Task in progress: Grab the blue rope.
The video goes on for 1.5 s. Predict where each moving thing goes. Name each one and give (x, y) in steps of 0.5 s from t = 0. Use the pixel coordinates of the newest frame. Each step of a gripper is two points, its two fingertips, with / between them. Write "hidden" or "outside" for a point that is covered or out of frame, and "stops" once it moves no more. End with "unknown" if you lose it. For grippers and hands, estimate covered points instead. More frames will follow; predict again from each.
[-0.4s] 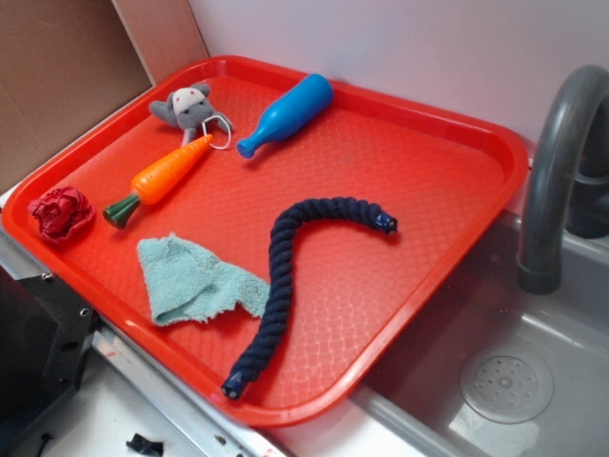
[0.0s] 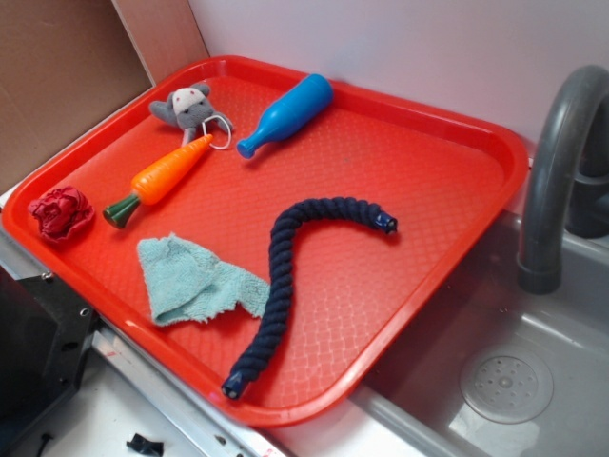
robot's right gripper: outside (63, 58)/(122, 51) (212, 137)/(283, 140) (279, 198)/(348, 212)

